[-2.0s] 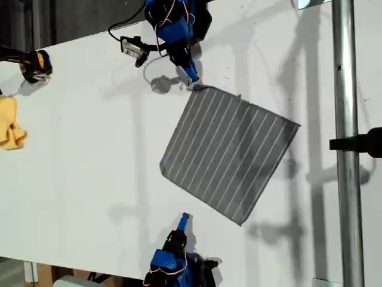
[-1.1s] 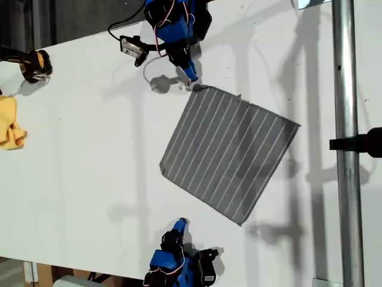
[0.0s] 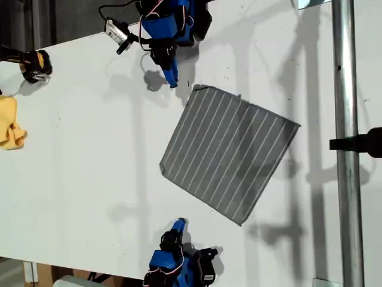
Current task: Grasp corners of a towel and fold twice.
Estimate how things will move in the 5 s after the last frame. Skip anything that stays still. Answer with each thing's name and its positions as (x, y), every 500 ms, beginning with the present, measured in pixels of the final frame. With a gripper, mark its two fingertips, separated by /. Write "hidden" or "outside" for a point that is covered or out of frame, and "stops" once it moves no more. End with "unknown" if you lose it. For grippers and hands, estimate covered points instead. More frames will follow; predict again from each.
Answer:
gray striped towel: (227, 152) (227, 152) (227, 152) (227, 152) (227, 152) (227, 152) (227, 152) (225, 150) (223, 147) (220, 144) (218, 142)
robot's right gripper: (173, 84)/(175, 81) (181, 102)/(182, 101) (209, 116)/(209, 116) (243, 121)/(243, 121) (263, 125)/(263, 125) (277, 126)/(265, 115) (276, 121)/(263, 109) (279, 124)/(267, 113) (262, 110)/(251, 97) (249, 99)/(241, 87) (248, 96)/(247, 95)

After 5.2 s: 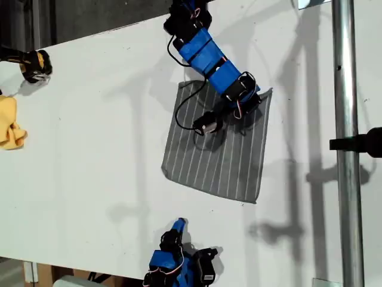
robot's left gripper: (183, 219)/(183, 218) (188, 221)/(188, 221) (203, 205)/(203, 204) (216, 202)/(217, 202) (229, 201)/(243, 201) (228, 198)/(242, 196) (238, 194)/(251, 192) (246, 194)/(258, 192) (245, 191)/(249, 190) (242, 195)/(242, 195) (240, 196)/(241, 196)

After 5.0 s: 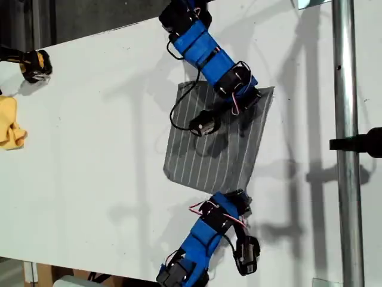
gray striped towel: (216, 137) (215, 134) (206, 132) (197, 131) (193, 129) (193, 128) (195, 128) (194, 130) stops
robot's left gripper: (240, 196)/(241, 196) (236, 195)/(236, 195) (204, 190)/(205, 190) (180, 183)/(181, 182) (165, 178)/(165, 177) (175, 177)/(176, 177) (186, 179)/(186, 179) (184, 187)/(189, 182) (175, 198)/(183, 190) (180, 217)/(184, 211) (186, 217)/(189, 214)
robot's right gripper: (252, 101)/(252, 100) (256, 103)/(256, 103) (220, 99)/(220, 99) (190, 89)/(190, 88) (178, 83)/(178, 83) (184, 79)/(184, 79) (193, 83)/(193, 82) (194, 78)/(192, 69) (181, 63)/(178, 44) (189, 51)/(190, 32) (193, 56)/(195, 40)

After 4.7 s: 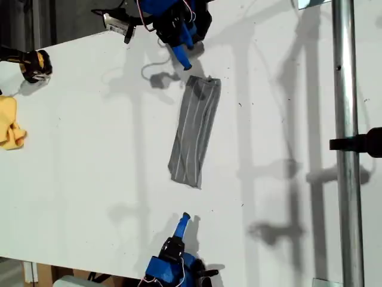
gray striped towel: (194, 132) (194, 132) (194, 132) (194, 129) (195, 121) (197, 114) (196, 116) (194, 129) (194, 135) (194, 134) (192, 138)
robot's left gripper: (184, 218)/(187, 214) (192, 213)/(195, 210) stops
robot's right gripper: (189, 52)/(191, 35) (201, 59)/(203, 41) (204, 62)/(207, 38) (201, 80)/(201, 57) (206, 91)/(207, 75) (200, 78)/(200, 78) (194, 81)/(195, 80) (188, 122)/(188, 121) (197, 147)/(196, 144) (194, 139)/(193, 130) (174, 139)/(174, 130)

